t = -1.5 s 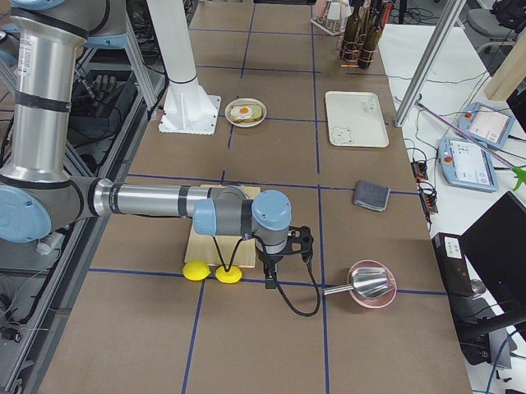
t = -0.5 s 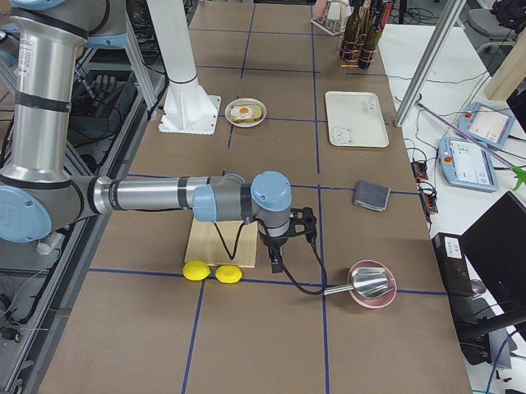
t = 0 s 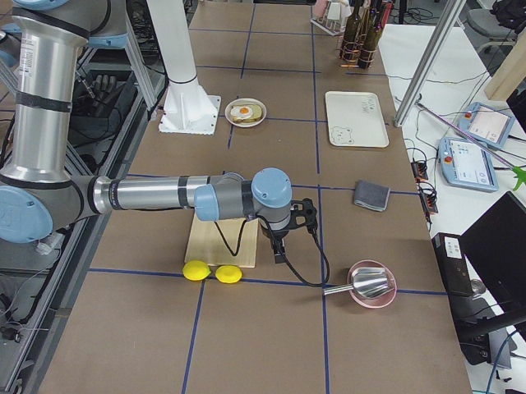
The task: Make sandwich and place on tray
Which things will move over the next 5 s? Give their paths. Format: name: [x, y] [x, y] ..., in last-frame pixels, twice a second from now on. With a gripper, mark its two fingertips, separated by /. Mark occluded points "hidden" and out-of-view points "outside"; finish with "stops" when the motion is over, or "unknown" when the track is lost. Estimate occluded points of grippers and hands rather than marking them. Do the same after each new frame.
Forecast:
robot's right gripper: [275, 229]/[279, 258] [276, 209]/[283, 234] [257, 197]/[259, 220] [243, 198]/[244, 219] [239, 200]/[239, 217] [236, 207]/[237, 221] [236, 210]/[236, 220] [236, 211]/[236, 217] stops

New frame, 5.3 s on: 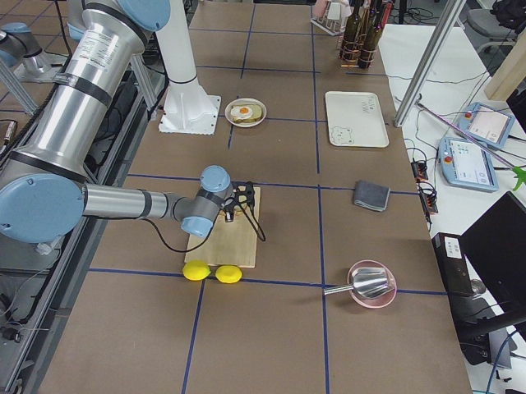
plain bread slice: [225, 210] hidden hidden hidden hidden hidden [246, 106] stops
robot's right gripper: [233, 212]/[233, 213] [233, 197]/[233, 198] [247, 169]/[248, 170] [262, 127]/[262, 129] [251, 110]/[252, 111] [247, 111]/[248, 112] [248, 111]/[249, 112] [249, 107]/[251, 116] [263, 106]/[265, 124] [289, 128]/[293, 146] [304, 178]/[313, 198]

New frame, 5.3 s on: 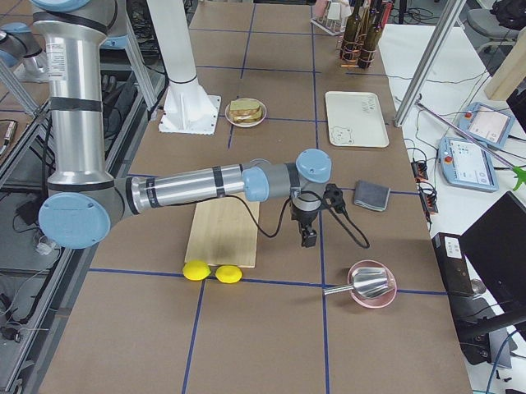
robot's left gripper: outside [302, 17]/[295, 20] [275, 56]/[273, 58] [259, 87]/[258, 89] [256, 95]/[256, 96] [253, 97]/[253, 99] [250, 99]/[249, 100] stops
robot's right gripper: [296, 217]/[306, 241] [272, 249]/[278, 277] [267, 252]/[272, 281] stops

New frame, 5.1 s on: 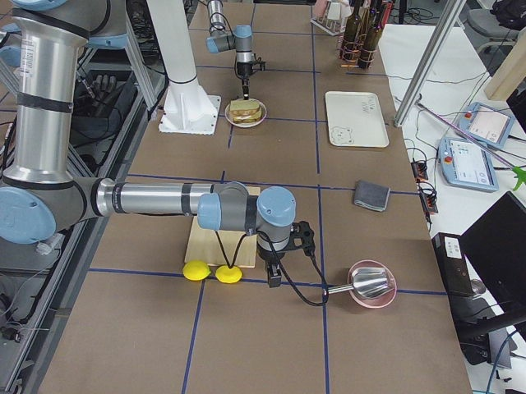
plain bread slice: [245, 106] [246, 103] [255, 98] [277, 96] [303, 95] [328, 95] [342, 102] [349, 107] stops
round white plate: [246, 112] [246, 110] [255, 106] [278, 104] [305, 102] [331, 101] [345, 109] [354, 114] stops
bread slice with fried egg: [246, 113] [247, 111] [255, 106] [279, 104] [306, 103] [332, 102] [346, 109] [354, 114] stops
robot's left gripper: [249, 100]/[249, 100] [248, 99]/[248, 99] [255, 95]/[255, 95] [278, 84]/[278, 84] [310, 82]/[310, 82] [336, 89]/[336, 89] [351, 96]/[351, 96] [354, 97]/[354, 98] [355, 88]/[357, 95] [341, 63]/[340, 71] [327, 24]/[322, 33]

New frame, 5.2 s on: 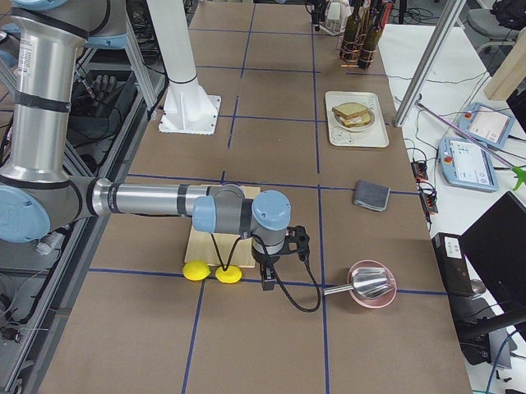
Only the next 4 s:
robot's left gripper: [326, 10]/[319, 20] outside/[301, 2] outside stops

